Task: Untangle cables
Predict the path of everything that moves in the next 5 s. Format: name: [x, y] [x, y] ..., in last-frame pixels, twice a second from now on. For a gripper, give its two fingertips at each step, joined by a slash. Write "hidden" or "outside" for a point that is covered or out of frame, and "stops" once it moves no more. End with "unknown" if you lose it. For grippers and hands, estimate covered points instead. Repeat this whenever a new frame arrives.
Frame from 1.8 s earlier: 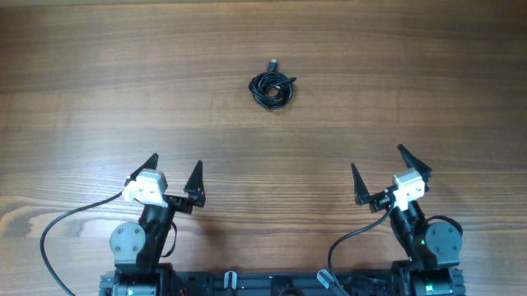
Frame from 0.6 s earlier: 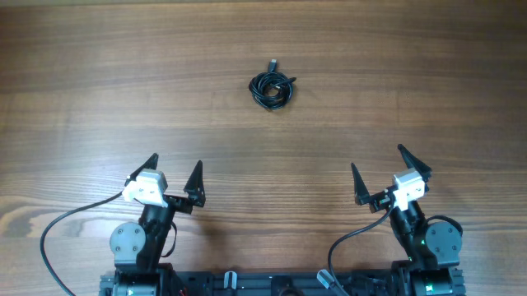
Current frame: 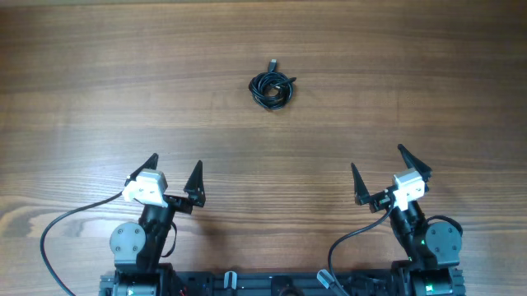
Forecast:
robot's left gripper: [158, 155]/[199, 161] [158, 155]/[199, 161] [158, 155]/[199, 161] [157, 155]/[198, 161] [157, 155]/[198, 161] [146, 126]/[191, 132] [175, 41]/[209, 28] [190, 41]/[221, 29] [241, 74]/[253, 66] [247, 95]/[257, 88] [258, 96]/[258, 95]
robot's right gripper: [353, 164]/[397, 146] [353, 164]/[397, 146] [353, 164]/[397, 146] [347, 169]/[389, 147] [344, 167]/[384, 145] [336, 124]/[373, 93] [333, 103]/[365, 78] [340, 82]/[377, 68] [347, 85]/[383, 76] [341, 87]/[375, 83] [341, 87]/[375, 83]

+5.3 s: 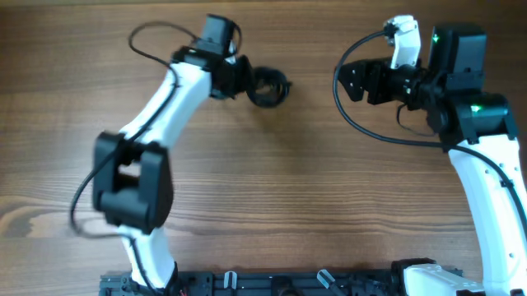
black cable bundle: [267, 86] [285, 86] [279, 83] [266, 78] [254, 96] [268, 91] [278, 93] [292, 103] [302, 121] [302, 146] [301, 144]
robot's left gripper: [250, 81]/[251, 81] [277, 75]/[277, 75] [276, 61]/[276, 61] [259, 44]/[259, 44] [248, 54]/[248, 53] [260, 58]/[260, 58] [260, 58]/[260, 58] [206, 77]/[206, 77] [164, 96]/[195, 72] [188, 93]/[210, 79] [259, 125]/[277, 120]
robot's right gripper: [334, 70]/[364, 65] [294, 83]/[318, 76] [294, 83]/[302, 82] [308, 81]/[308, 81] [308, 78]/[324, 77] [275, 95]/[295, 97] [291, 97]/[292, 98] [310, 116]/[311, 116] [313, 115]/[315, 115] [297, 109]/[327, 109] [339, 93]/[369, 97]

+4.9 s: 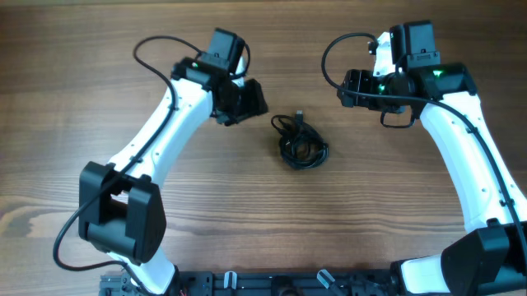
black cable bundle: [301, 144] [301, 144] [302, 146] [254, 70] [247, 76] [251, 80] [258, 82] [263, 86] [283, 95] [294, 102] [293, 100]
robot's left gripper: [248, 115]/[267, 108] [270, 157]/[285, 153] [285, 156]/[285, 156] [242, 86]/[242, 85] [237, 95]/[237, 95] [249, 104]/[249, 104] [240, 107]/[240, 107] [245, 104]/[245, 104] [272, 99]/[272, 99] [270, 95]/[270, 95] [271, 91]/[271, 91]
robot's right gripper: [339, 92]/[369, 97] [338, 93]/[369, 95] [337, 94]/[368, 97] [286, 88]/[310, 85] [266, 81]/[286, 80] [257, 89]/[259, 89] [315, 56]/[315, 56] [317, 82]/[317, 82] [335, 85]/[353, 88] [282, 84]/[300, 85] [281, 89]/[294, 94]

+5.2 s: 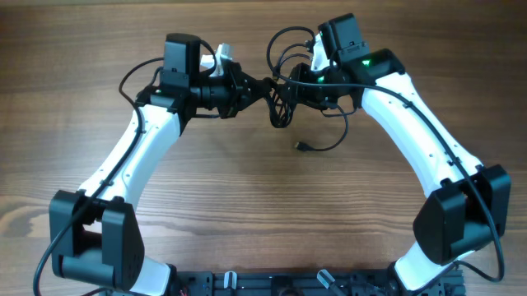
black cable bundle: [292, 99] [279, 103] [265, 107] [257, 109] [247, 104] [238, 97] [236, 95] [232, 92] [244, 92] [255, 89] [261, 84]
robot's left gripper: [269, 89]/[269, 89] [256, 88]/[256, 88] [248, 97]/[248, 97] [243, 99]/[243, 99] [244, 101]/[245, 98] [238, 105]/[258, 98] [245, 94]/[264, 122] [233, 109]/[241, 124] [250, 94]/[250, 94] [250, 89]/[250, 89] [260, 74]/[261, 74]
robot's right gripper: [282, 92]/[296, 97] [279, 105]/[299, 99] [283, 112]/[305, 104] [259, 117]/[280, 102] [269, 109]/[269, 109] [302, 91]/[322, 92] [309, 91]/[332, 92] [309, 91]/[332, 93] [284, 80]/[303, 78] [264, 83]/[282, 75] [297, 92]/[299, 93]

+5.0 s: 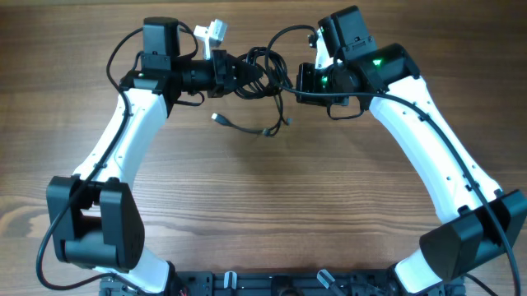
black cable bundle: [261, 84] [273, 89] [284, 95] [260, 77] [266, 84] [269, 90] [263, 86] [267, 87] [273, 95] [267, 95] [274, 92]
robot's left gripper: [260, 74]/[261, 74] [270, 75]/[271, 75] [291, 87]/[292, 87] [255, 65]/[255, 65] [267, 82]/[267, 82] [272, 79]/[272, 79] [241, 64]/[242, 63] [254, 81]/[254, 81] [268, 88]/[268, 88] [267, 87]/[267, 87] [272, 82]/[272, 82]
robot's right gripper: [297, 92]/[299, 93] [301, 96]/[301, 96] [294, 72]/[294, 72] [289, 69]/[314, 63] [292, 70]/[306, 58] [295, 66]/[295, 66] [288, 74]/[290, 73] [309, 54]/[334, 45] [287, 76]/[298, 70] [282, 71]/[291, 66] [294, 73]/[295, 72]

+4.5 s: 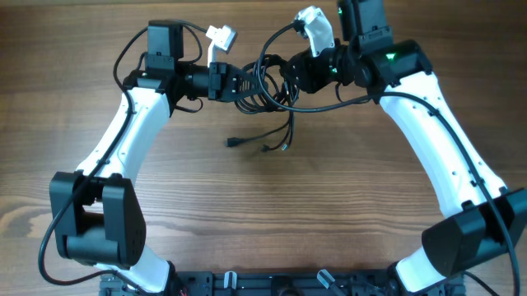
black cable bundle: [267, 95] [274, 92] [272, 111] [267, 136] [252, 146] [251, 142] [251, 142] [252, 141] [251, 141] [253, 122] [260, 106]
robot's left gripper: [267, 87]/[267, 87] [272, 82]/[272, 82] [270, 72]/[270, 72] [248, 114]/[248, 113] [224, 122]/[250, 93] [227, 106]/[252, 97] [233, 111]/[242, 103] [222, 77]/[222, 77] [180, 95]/[180, 95] [187, 96]/[187, 96] [220, 78]/[223, 77]
robot's right gripper: [282, 71]/[291, 66] [294, 73]/[295, 72] [286, 91]/[287, 91] [287, 87]/[318, 86] [282, 83]/[316, 81] [310, 66]/[343, 66] [307, 69]/[339, 68] [287, 68]/[316, 67] [249, 105]/[269, 108] [250, 113]/[255, 113] [252, 102]/[254, 99]

